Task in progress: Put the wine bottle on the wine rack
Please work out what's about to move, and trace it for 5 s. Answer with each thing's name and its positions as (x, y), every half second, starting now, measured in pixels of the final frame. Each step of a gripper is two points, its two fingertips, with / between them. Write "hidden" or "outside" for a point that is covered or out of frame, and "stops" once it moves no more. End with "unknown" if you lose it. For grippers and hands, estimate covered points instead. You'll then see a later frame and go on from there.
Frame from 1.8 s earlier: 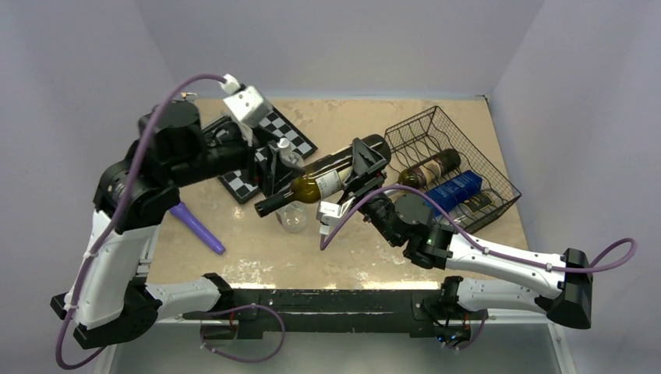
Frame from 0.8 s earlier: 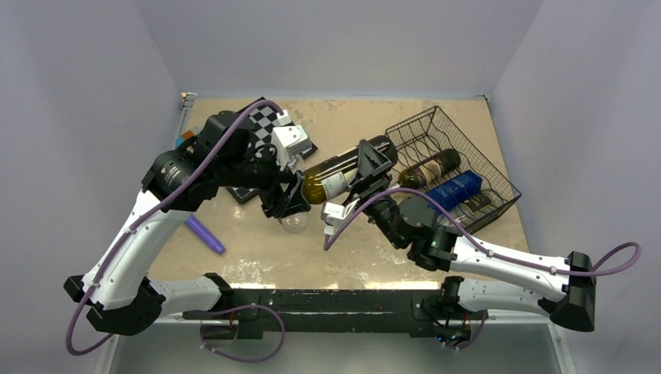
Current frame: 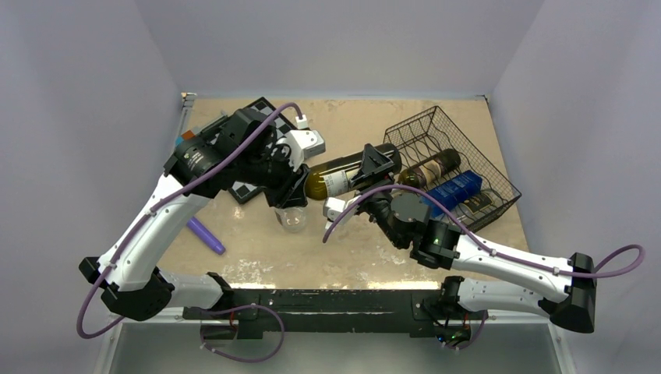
green wine bottle with white label: (344, 174) (340, 160) (324, 137) (347, 160) (356, 174) (368, 174) (381, 167) (398, 159) (403, 156) (409, 152) (411, 151)
robot's left gripper: (301, 193)/(306, 201) (297, 183)/(303, 192) (285, 166)/(293, 173) (307, 188)/(315, 194) (328, 194)/(335, 199) (342, 194)/(349, 199) (352, 188)/(358, 193) (371, 178)/(377, 183) (382, 168)/(388, 173) (385, 166)/(391, 171) (384, 153)/(398, 164)
robot's right gripper: (361, 166)/(365, 146) (357, 166)/(366, 141) (359, 165)/(378, 137) (407, 127)/(449, 109) (380, 164)/(416, 153) (390, 171)/(426, 161) (394, 176)/(429, 166) (395, 181)/(430, 170) (397, 186)/(432, 175) (399, 190)/(434, 179) (403, 190)/(437, 180)

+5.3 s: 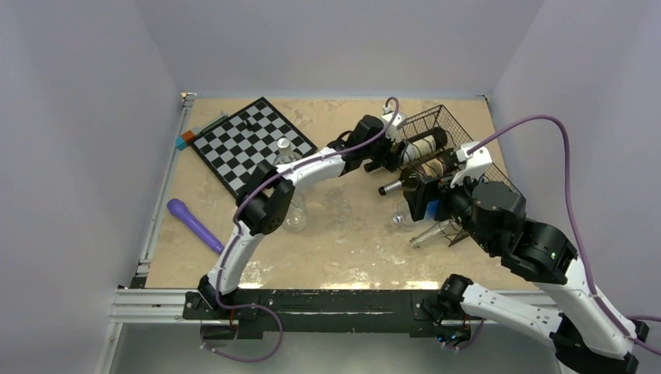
plain clear glass bottle: (290, 205) (290, 205) (290, 205) (290, 205) (290, 205) (290, 205) (290, 206) (291, 207) (309, 214) (317, 214) (325, 213)
robot's left gripper: (381, 146)/(401, 161) (367, 120)/(391, 139) (259, 145)/(293, 156) (265, 187)/(291, 195) (285, 185)/(297, 189) (282, 186)/(296, 193) (284, 188)/(295, 195) (284, 190)/(293, 195) (300, 189)/(310, 192) (302, 200)/(311, 199) (301, 204)/(310, 203)
robot's right gripper: (405, 190)/(440, 180) (413, 186)/(448, 174) (371, 187)/(402, 171) (343, 195)/(371, 181) (349, 195)/(378, 183) (350, 195)/(380, 183) (350, 196)/(380, 184) (355, 198)/(385, 186) (356, 204)/(385, 192) (342, 220)/(367, 202) (337, 229)/(360, 214)

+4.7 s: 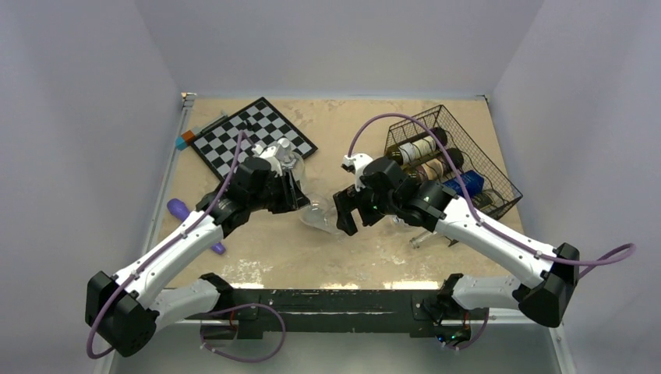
plain clear glass bottle: (320, 214) (327, 213) (332, 217) (334, 218) (337, 216) (340, 211) (343, 206) (343, 200) (339, 200) (342, 188) (371, 162)
robot's left gripper: (299, 202)/(308, 201) (305, 205)/(313, 206) (313, 216)/(321, 219) (311, 234)/(320, 238) (313, 247)/(322, 253) (314, 244)/(323, 249) (315, 234)/(326, 242) (318, 228)/(326, 234) (310, 229)/(318, 235) (309, 220)/(318, 226) (330, 192)/(339, 200)
robot's right gripper: (339, 225)/(363, 209) (337, 232)/(359, 217) (339, 239)/(360, 226) (348, 238)/(371, 227) (351, 216)/(377, 206) (354, 216)/(380, 207) (358, 214)/(384, 205) (360, 217)/(386, 208) (364, 217)/(390, 208) (370, 214)/(397, 207) (398, 200)/(429, 197)

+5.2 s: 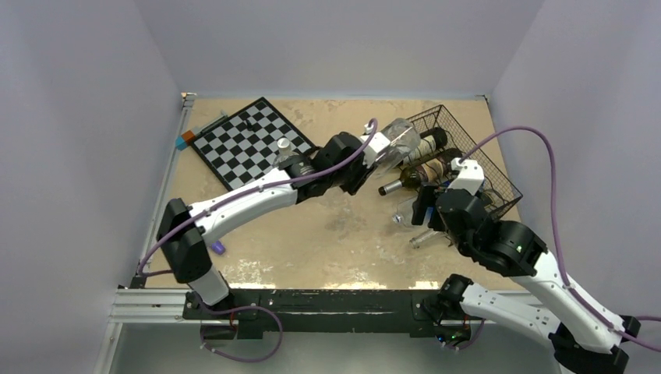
plain clear glass bottle: (391, 148) (424, 132) (424, 122) stops
robot's left gripper: (355, 172)/(363, 180) (389, 153)/(396, 161) (394, 140)/(399, 148) (394, 133)/(399, 143) (402, 113)/(417, 138) (387, 93)/(410, 117) (327, 113)/(356, 137) (283, 139)/(314, 154) (272, 150)/(297, 155) (277, 151)/(298, 157) (281, 155)/(296, 161)
robot's right gripper: (415, 203)/(447, 204) (456, 212)/(489, 221) (475, 209)/(505, 222) (469, 212)/(500, 224) (468, 213)/(499, 224) (460, 210)/(494, 218) (424, 192)/(458, 195) (405, 182)/(439, 182) (406, 183)/(439, 183) stops

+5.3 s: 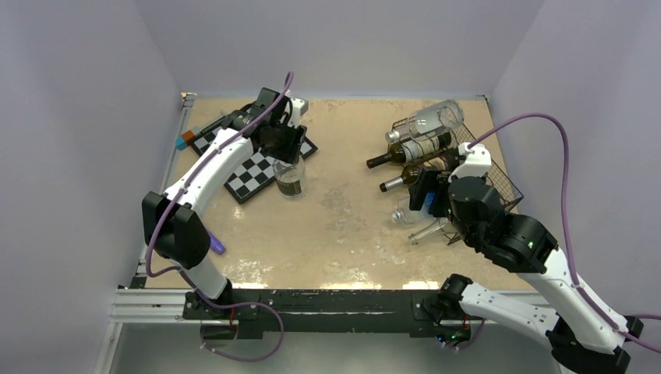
clear glass bottle with dark label: (289, 170) (290, 172) (318, 182) (329, 191) (332, 197) (340, 203) stops
robot's left gripper: (282, 156)/(297, 162) (284, 157)/(294, 161) (306, 165)/(315, 166) (307, 180)/(315, 178) (309, 194)/(318, 196) (315, 206)/(325, 209) (311, 229)/(320, 234) (308, 240)/(317, 246) (309, 239)/(318, 245) (310, 231)/(324, 241) (318, 230)/(326, 236)
robot's right gripper: (410, 185)/(444, 187) (410, 187)/(444, 188) (408, 187)/(442, 188) (408, 189)/(442, 190) (402, 192)/(435, 193) (395, 197)/(428, 197) (393, 199)/(426, 198) (391, 202)/(424, 201) (393, 204)/(425, 202) (396, 206)/(428, 205) (398, 208)/(430, 207)

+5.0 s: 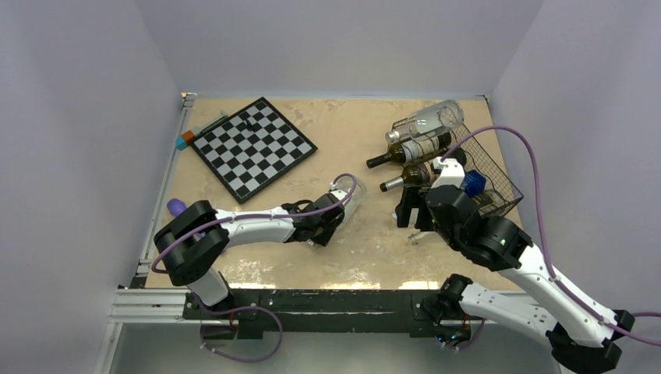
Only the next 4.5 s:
clear glass bottle with dark label: (345, 202) (345, 202) (346, 190) (383, 158) (430, 143) (445, 139) (447, 142) stops
robot's left gripper: (317, 230)/(326, 236) (316, 229)/(325, 235) (314, 219)/(323, 225) (342, 188)/(351, 196) (401, 161)/(408, 169) (417, 159)/(424, 166) (419, 156)/(425, 164) (419, 145)/(430, 163) (420, 121)/(439, 146) (353, 124)/(378, 151)
robot's right gripper: (398, 208)/(430, 207) (398, 207)/(430, 207) (398, 206)/(430, 206) (425, 189)/(459, 192) (456, 182)/(492, 188) (474, 196)/(509, 204) (476, 204)/(509, 213) (477, 208)/(511, 218) (476, 205)/(514, 213) (504, 176)/(552, 181)

